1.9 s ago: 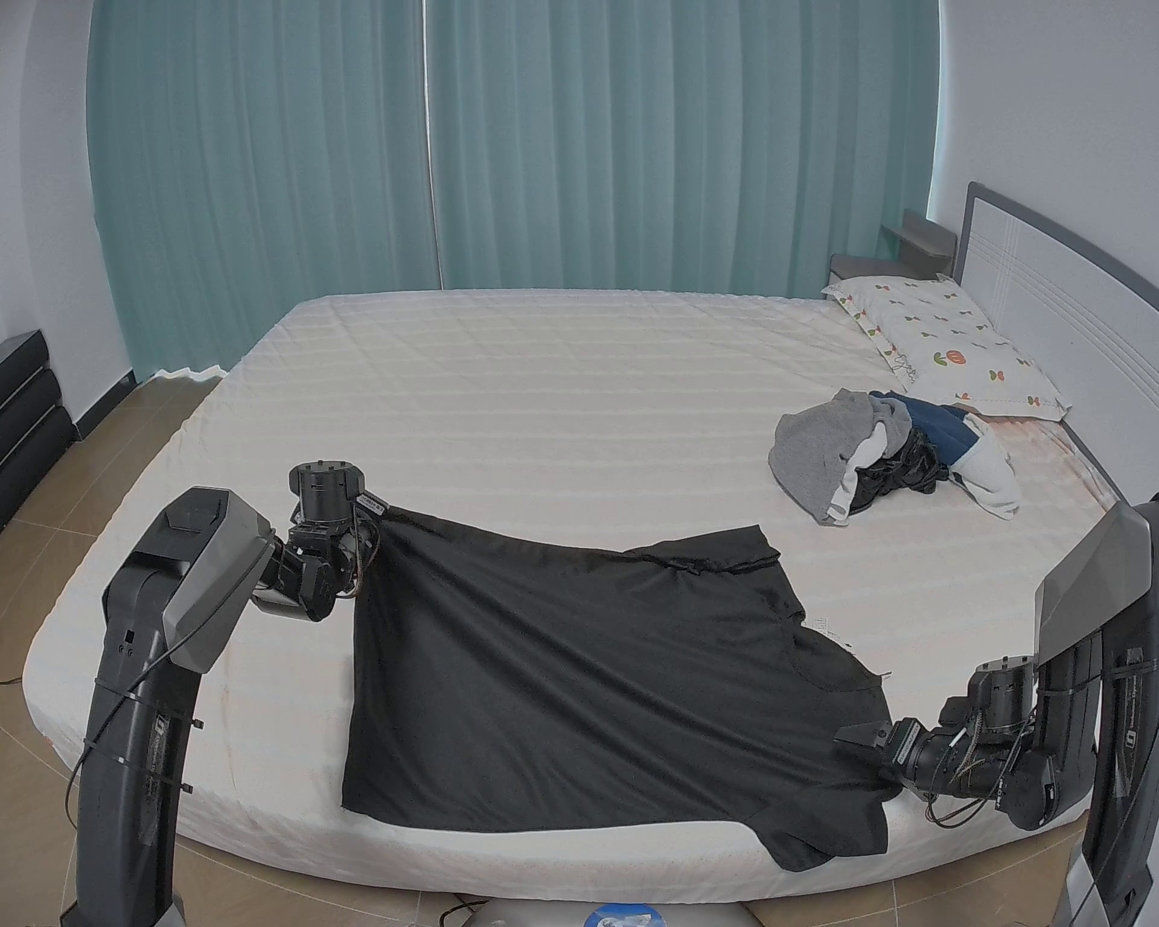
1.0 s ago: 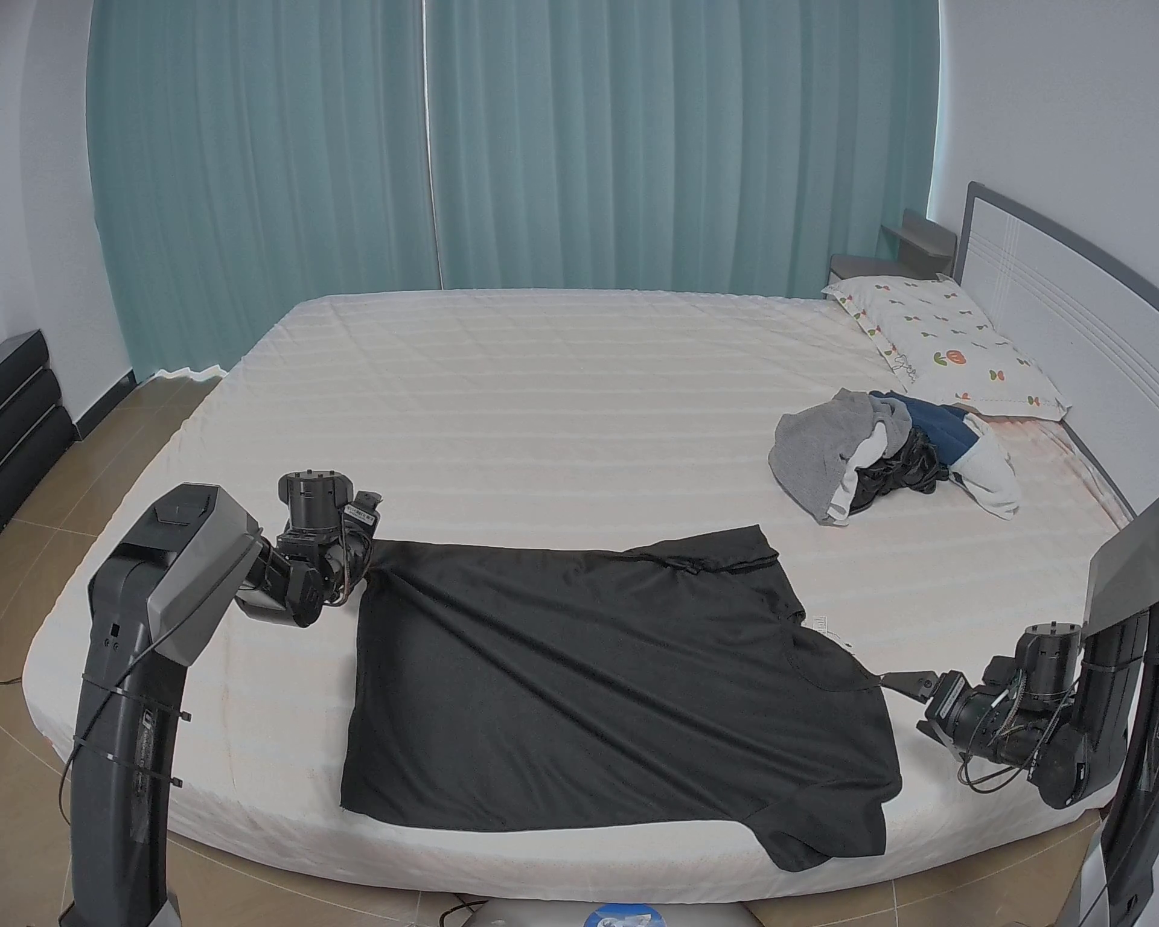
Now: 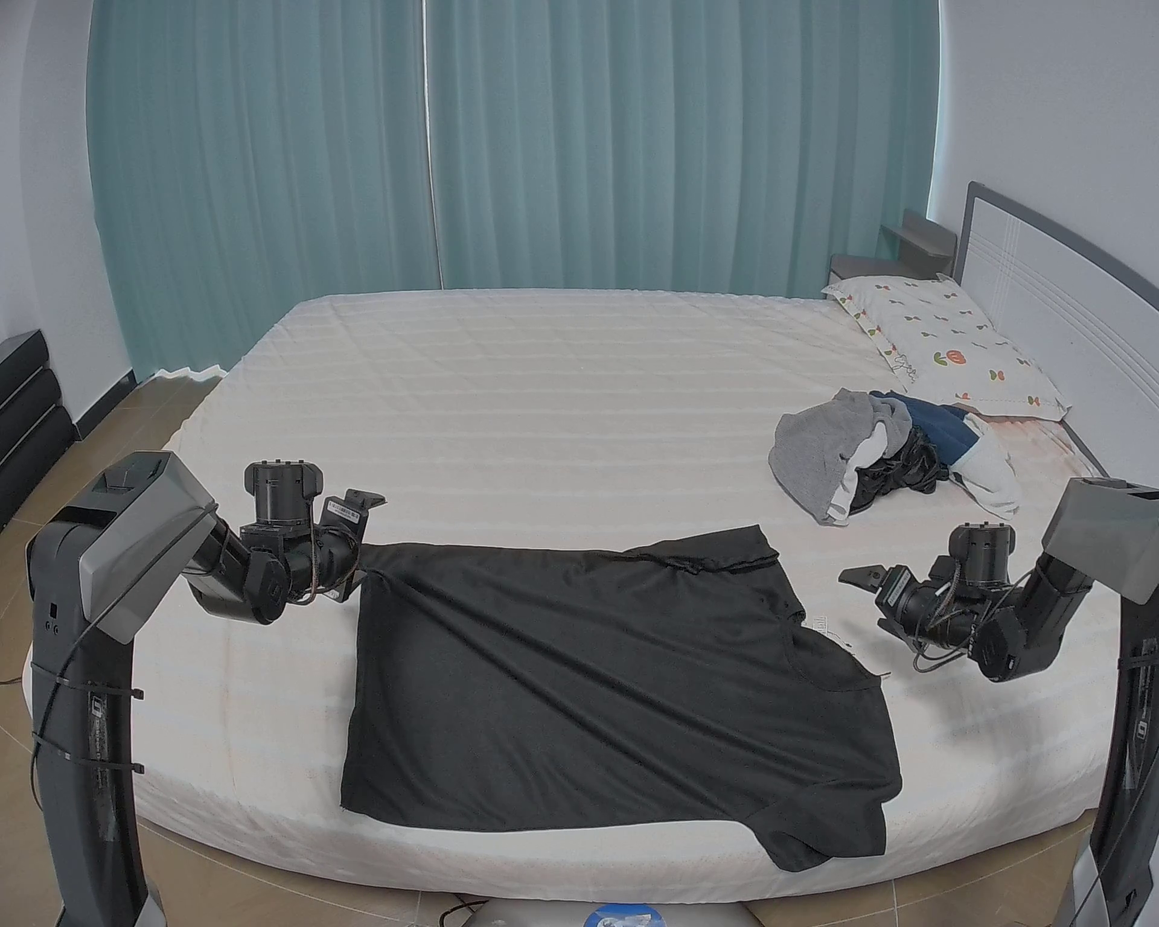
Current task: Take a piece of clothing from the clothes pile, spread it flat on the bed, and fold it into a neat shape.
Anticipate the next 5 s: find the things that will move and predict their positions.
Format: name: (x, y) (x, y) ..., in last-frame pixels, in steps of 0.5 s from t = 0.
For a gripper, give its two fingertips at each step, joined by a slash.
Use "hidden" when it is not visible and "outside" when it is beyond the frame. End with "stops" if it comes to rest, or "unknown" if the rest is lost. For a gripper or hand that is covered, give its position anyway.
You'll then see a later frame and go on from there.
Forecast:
robot's right gripper: (846, 572)/(883, 617) (813, 585)/(851, 626) (810, 601)/(835, 626) (831, 606)/(833, 608) (847, 592)/(849, 594) (813, 587)/(850, 625) (822, 621)/(824, 623) (829, 606)/(831, 608) (859, 577)/(861, 580) (868, 568)/(869, 570) (827, 559)/(866, 598)

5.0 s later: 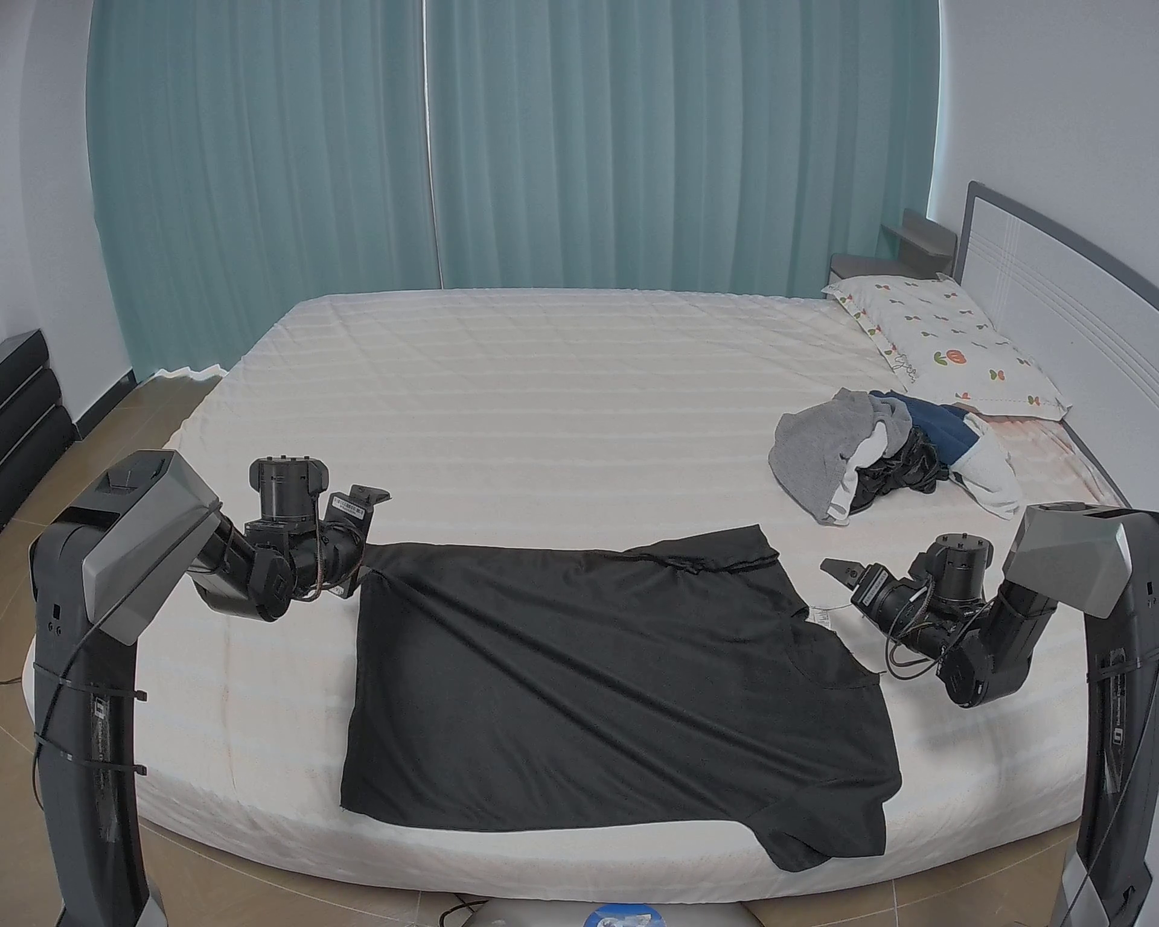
black t-shirt: (605, 695) (625, 699) (646, 702) (642, 707) (631, 713) (627, 714) (632, 705) stops
robot's right gripper: (827, 559)/(866, 598) (834, 549)/(869, 593) (824, 549)/(860, 593) (778, 553)/(820, 596) (737, 558)/(783, 598) (724, 546)/(772, 585) (743, 502)/(745, 504) (757, 430)/(760, 432) (738, 471)/(788, 499) (749, 495)/(799, 523) (777, 524)/(823, 552)

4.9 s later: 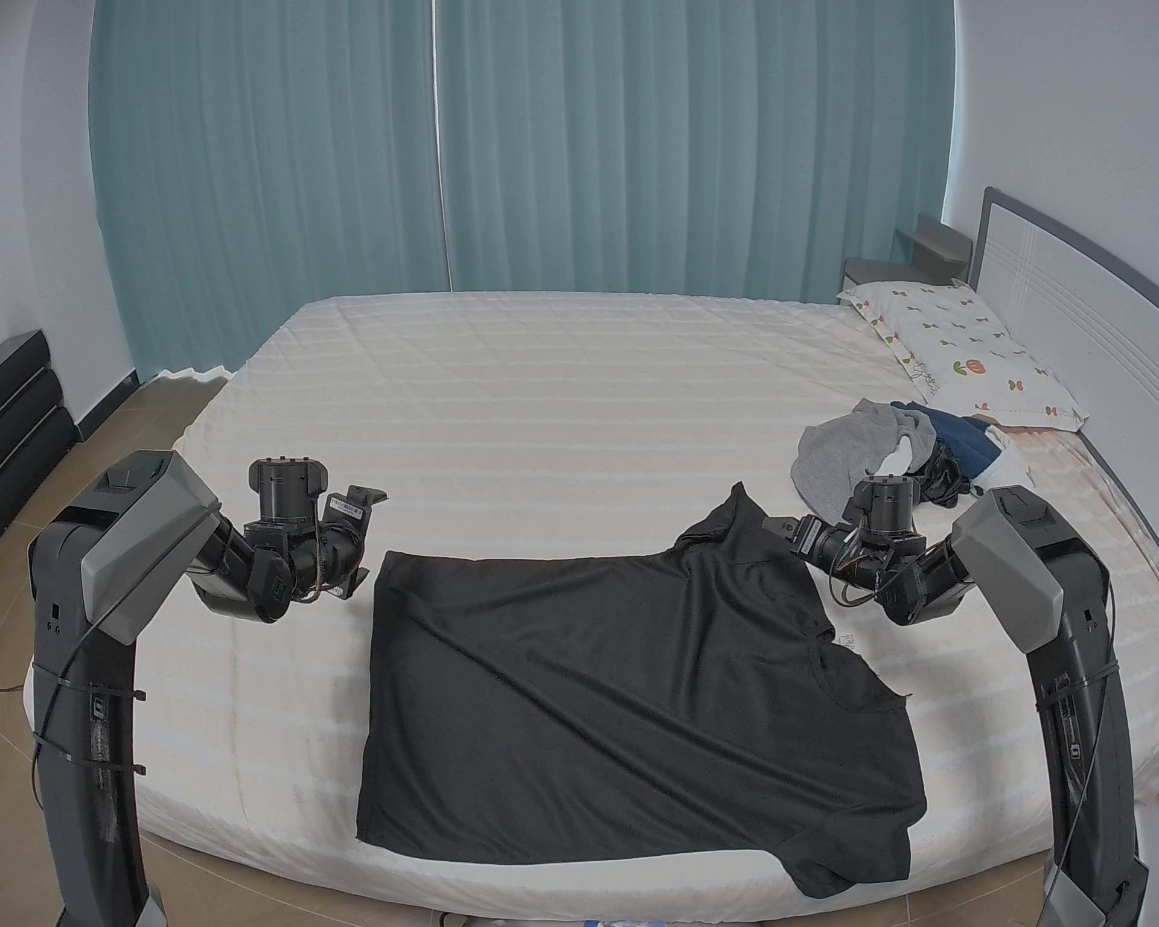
robot's left gripper: (366, 568)/(383, 497) (366, 568)/(384, 497) (367, 569)/(384, 498) (366, 569)/(388, 500) (374, 578)/(402, 514) (377, 555)/(412, 498) (398, 570)/(438, 520) (411, 572)/(439, 540) (399, 524)/(401, 521) (393, 553)/(413, 521) (406, 577)/(445, 526)
robot's right gripper: (776, 517)/(822, 545) (772, 542)/(811, 566) (807, 526)/(809, 527) (829, 510)/(831, 512) (838, 511)/(840, 513) (838, 522)/(840, 524) (835, 525)/(838, 527) (835, 526)/(837, 527) (832, 506)/(834, 508) (830, 513)/(832, 515) (826, 522)/(828, 524)

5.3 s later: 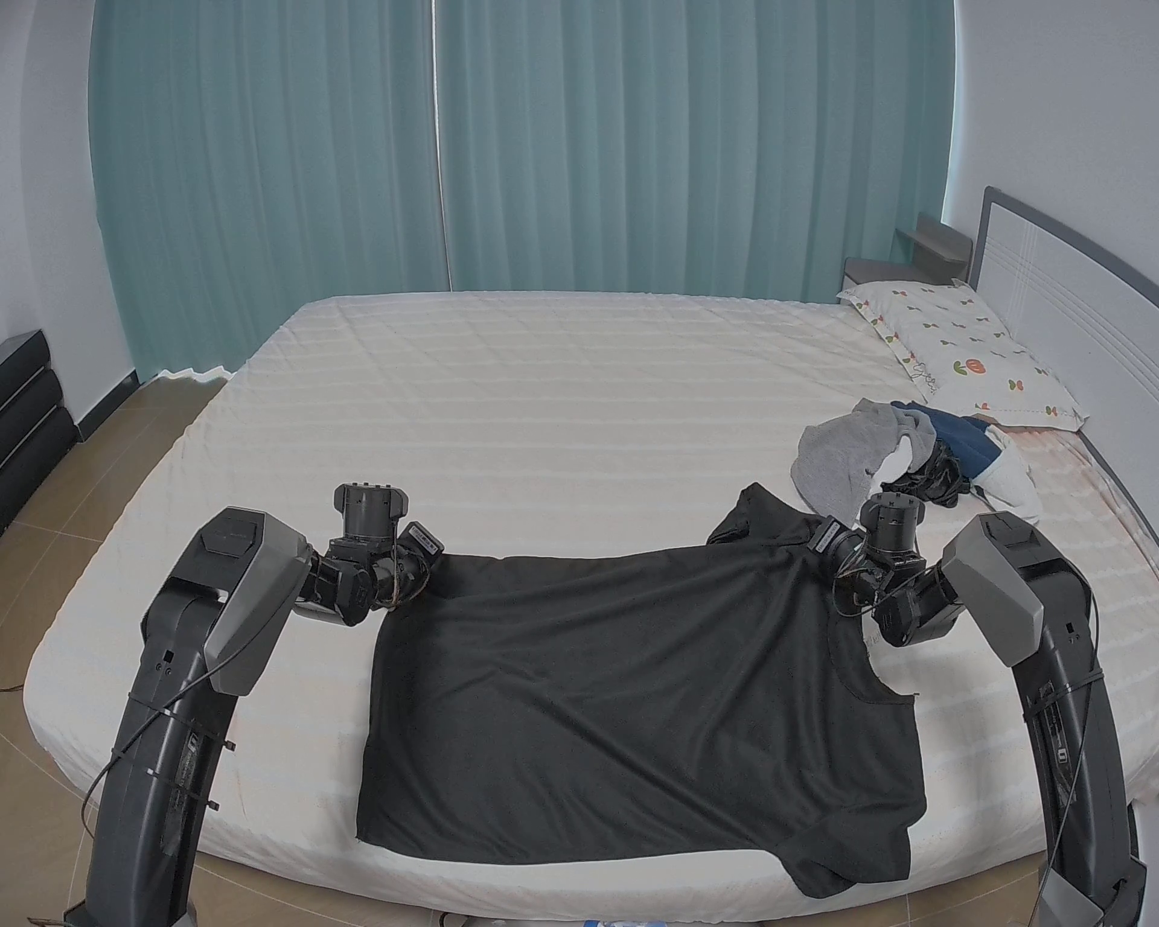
black t-shirt: (650, 697) (654, 692) (648, 677) (649, 678) (650, 679) (649, 685) (648, 686) (648, 686) (648, 681) (648, 667) (646, 652)
robot's left gripper: (420, 569)/(438, 545) (411, 526)/(413, 523) (396, 513)/(398, 510) (398, 527)/(400, 524) (400, 529)/(402, 526) (394, 545)/(414, 516) (382, 553)/(416, 499) (373, 560)/(407, 500) (364, 636)/(395, 566) (364, 690)/(400, 623) (369, 742)/(424, 694)
robot's right gripper: (823, 526)/(825, 527) (827, 502)/(829, 504) (829, 486)/(832, 488) (832, 481)/(834, 483) (835, 489)/(837, 491) (821, 495)/(848, 511) (814, 501)/(862, 529) (853, 527)/(899, 562) (876, 609)/(915, 657) (860, 676)/(885, 730) (863, 683)/(888, 738)

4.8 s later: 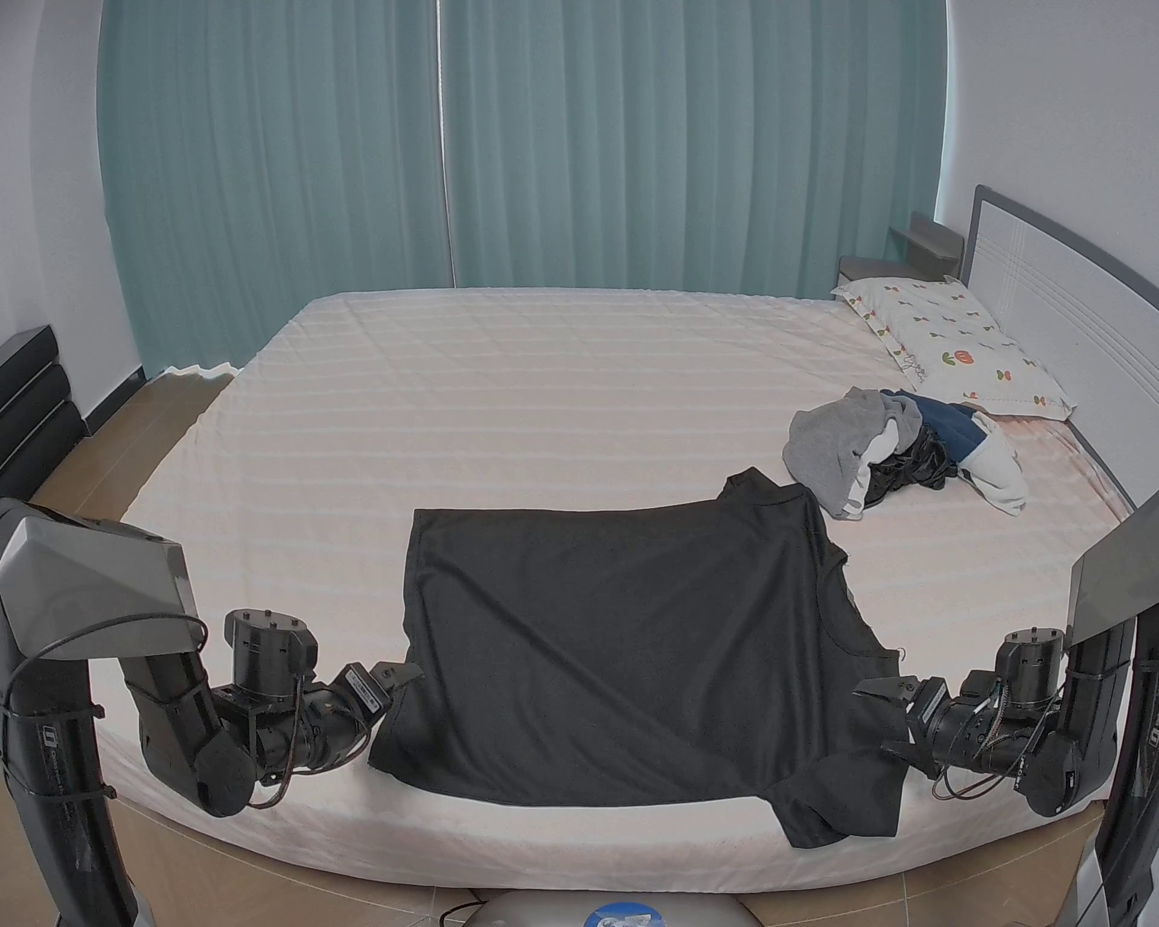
robot's left gripper: (366, 723)/(415, 670) (358, 750)/(419, 711) (359, 758)/(417, 730) (375, 763)/(379, 762) (342, 783)/(347, 782) (336, 777)/(340, 775) (341, 765)/(345, 763) (347, 743)/(351, 741) (351, 742)/(355, 739) (352, 739)/(356, 737) (353, 726)/(356, 724)
robot's right gripper: (861, 683)/(886, 738) (865, 682)/(890, 738) (866, 682)/(892, 737) (871, 682)/(898, 735) (883, 704)/(922, 740) (869, 734)/(914, 762) (889, 714)/(892, 716) (888, 665)/(890, 667) (876, 690)/(921, 718) (884, 695)/(894, 701) (884, 639)/(887, 640)

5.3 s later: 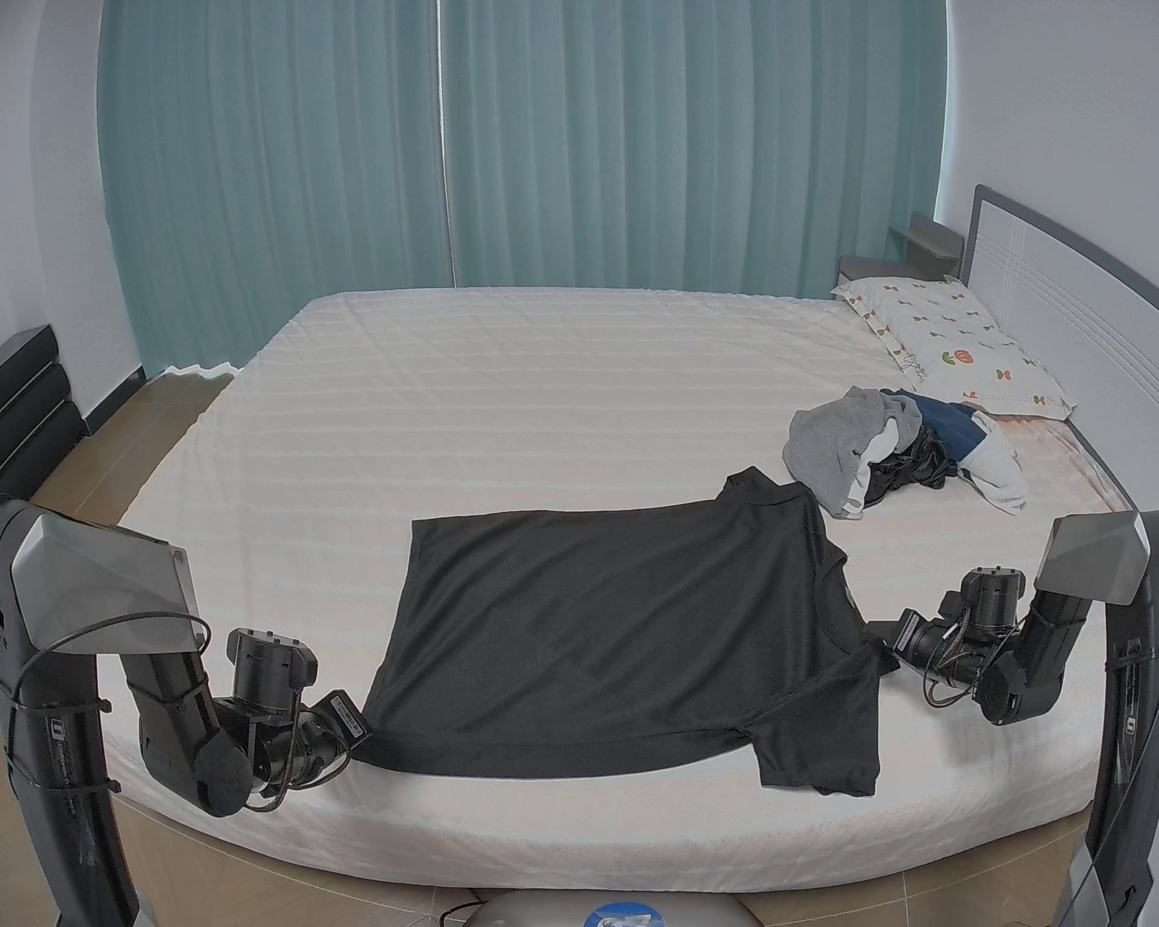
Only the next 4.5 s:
black t-shirt: (632, 639) (632, 639) (632, 639) (633, 642) (634, 651) (632, 667) (629, 683) stops
robot's left gripper: (353, 727)/(356, 724) (354, 728)/(357, 726) (354, 729)/(357, 727) (353, 734)/(357, 731) (336, 742)/(339, 740) (321, 786)/(325, 785) (315, 821)/(319, 821) (314, 823)/(319, 823) (282, 822)/(358, 818) (291, 780)/(362, 759)
robot's right gripper: (873, 621)/(891, 634) (870, 659)/(908, 692) (844, 725)/(892, 745) (870, 766)/(873, 767) (893, 797)/(896, 797) (900, 829)/(903, 829) (902, 843)/(905, 843) (903, 843)/(906, 842) (880, 829)/(929, 821) (869, 748)/(916, 769)

